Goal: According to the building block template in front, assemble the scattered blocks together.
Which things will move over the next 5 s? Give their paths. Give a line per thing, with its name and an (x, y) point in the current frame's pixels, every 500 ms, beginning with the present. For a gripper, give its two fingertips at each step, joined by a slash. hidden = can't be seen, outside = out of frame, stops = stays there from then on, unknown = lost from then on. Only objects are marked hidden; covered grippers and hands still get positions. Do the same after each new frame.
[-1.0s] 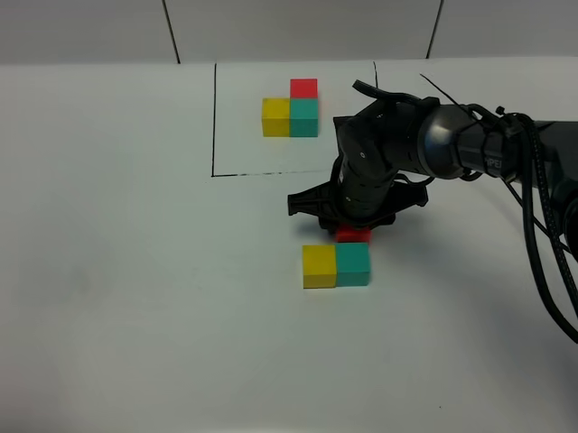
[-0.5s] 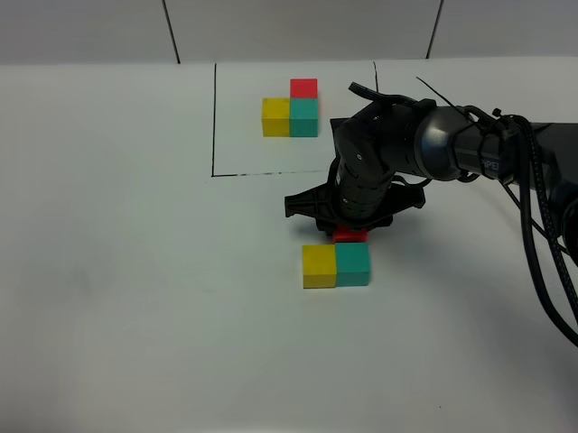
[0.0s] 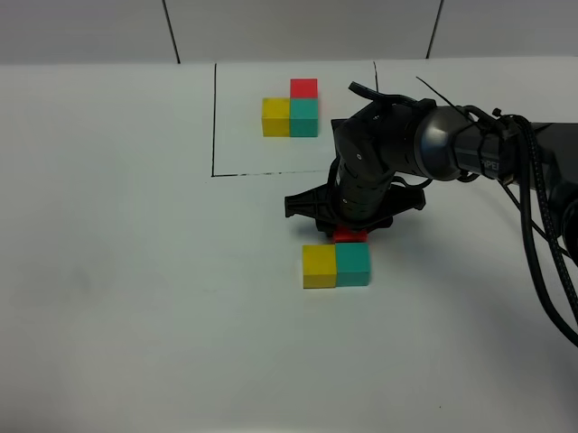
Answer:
black robot gripper: (329, 235)/(371, 231) (328, 238)/(370, 234) (328, 238)/(370, 234) (319, 238)/(377, 230) (301, 238)/(392, 220) (351, 222)/(441, 203) (434, 198)/(506, 181) (517, 174)/(570, 160) outside outside outside

